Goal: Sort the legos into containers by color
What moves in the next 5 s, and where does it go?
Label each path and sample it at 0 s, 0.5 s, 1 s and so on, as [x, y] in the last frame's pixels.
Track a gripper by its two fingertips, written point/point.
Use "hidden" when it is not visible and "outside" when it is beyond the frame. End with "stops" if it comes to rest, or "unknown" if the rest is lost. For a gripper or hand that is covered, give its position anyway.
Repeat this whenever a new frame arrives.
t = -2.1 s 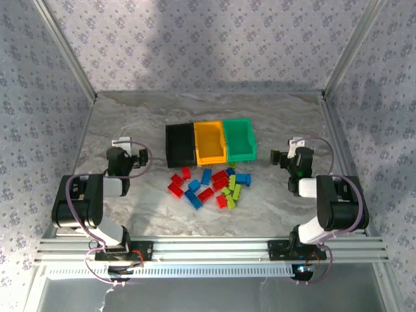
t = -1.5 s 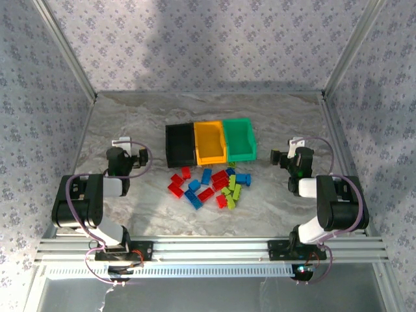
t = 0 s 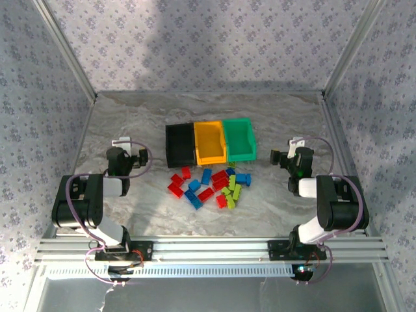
black bin: [181, 145] [181, 145] [181, 145] [177, 144] [173, 143] stops
yellow bin: [210, 142] [210, 142] [210, 142] [207, 142] [202, 142] stops
green bin: [240, 140] [240, 140] [240, 140] [237, 140] [233, 141] stops
robot's left gripper: [120, 150]/[142, 149] [120, 143]/[142, 142] [112, 145]/[134, 139] [142, 152]/[161, 146] [148, 155]/[168, 150] [148, 156]/[167, 151] [165, 157]/[183, 159] [180, 160]/[194, 166] [178, 168]/[192, 174] [181, 169]/[194, 174] [183, 170]/[192, 174]
robot's right gripper: [276, 150]/[298, 151] [277, 141]/[299, 142] [273, 137]/[295, 142] [247, 151]/[268, 153] [235, 155]/[255, 155] [225, 156]/[244, 153] [234, 152]/[255, 151] [247, 148]/[269, 149] stops

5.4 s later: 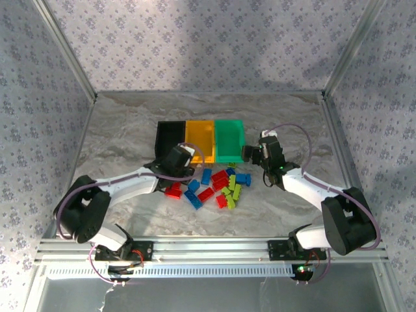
robot's left gripper: [182, 168]/[190, 171] [180, 169]/[192, 174] [181, 171]/[191, 175] [181, 174]/[187, 177] [179, 166]/[185, 168] [201, 136]/[208, 138] [206, 145]/[218, 151] [219, 189]/[229, 199] [227, 200]/[235, 212] [236, 199]/[244, 211] [241, 201]/[248, 212]

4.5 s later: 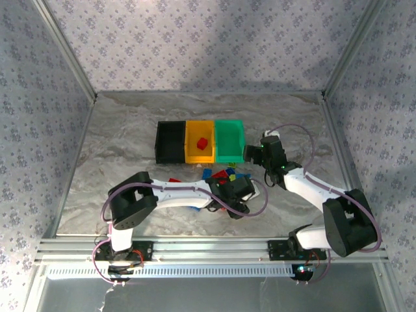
robot's left gripper: [236, 199]/[243, 211] [241, 201]/[248, 212] [234, 195]/[244, 207] [237, 192]/[249, 202] [236, 195]/[250, 206] [236, 196]/[253, 203] [238, 202]/[254, 206] [239, 206]/[246, 207] [225, 201]/[230, 202] [184, 163]/[189, 163] [165, 149]/[171, 148]

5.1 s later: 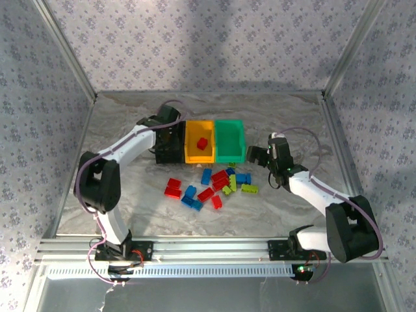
robot's left gripper: [165, 146]/[173, 146] [162, 149]/[176, 149] [158, 163]/[171, 163] stops
robot's right gripper: [252, 150]/[273, 155] [249, 151]/[271, 155] [236, 155]/[258, 155] [215, 187]/[235, 183] [206, 202]/[223, 197] [208, 203]/[223, 199] [207, 201]/[223, 197] [237, 175]/[253, 177] [246, 178]/[258, 180] [247, 176]/[254, 178] [251, 180]/[253, 180]

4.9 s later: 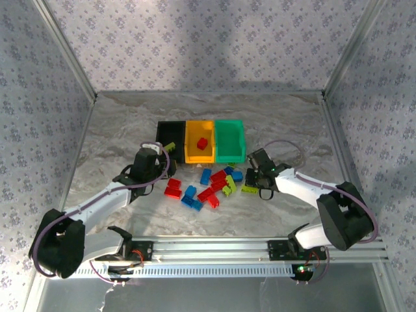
robot's left gripper: [158, 164]/[172, 163] [158, 165]/[172, 164] [158, 165]/[172, 164] [162, 168]/[175, 167] [170, 172]/[183, 171] [177, 171]/[190, 172] [174, 173]/[187, 174] [172, 171]/[186, 173] stops
robot's right gripper: [251, 180]/[253, 180] [241, 160]/[242, 160] [226, 143]/[234, 144] [233, 169]/[248, 169] [234, 177]/[248, 177] [229, 173]/[243, 174] [231, 173]/[240, 173] [237, 171]/[247, 171] [227, 138]/[237, 139] [238, 166]/[249, 167] [242, 176]/[252, 176]

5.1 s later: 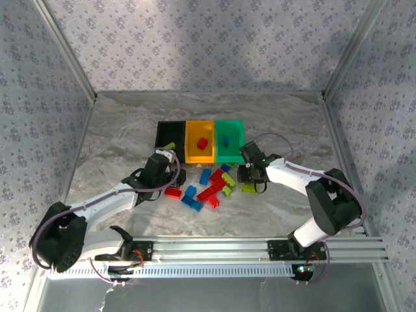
long lime green brick: [249, 189] [249, 189] [249, 189] [249, 189] hidden hidden hidden hidden hidden hidden [173, 146]
robot's left gripper: [169, 172]/[183, 173] [169, 172]/[183, 173] [164, 171]/[177, 171] [162, 169]/[176, 168] [160, 171]/[173, 170] [158, 169]/[172, 168] [151, 170]/[165, 168] [148, 170]/[161, 168] [142, 173]/[154, 168] stops
robot's right gripper: [242, 177]/[251, 177] [235, 166]/[243, 166] [223, 144]/[234, 143] [232, 171]/[245, 170] [245, 190]/[259, 190] [239, 190]/[256, 190] [236, 188]/[251, 187] [234, 181]/[248, 179] [185, 151]/[199, 147] [163, 137]/[178, 133] [164, 140]/[181, 136]

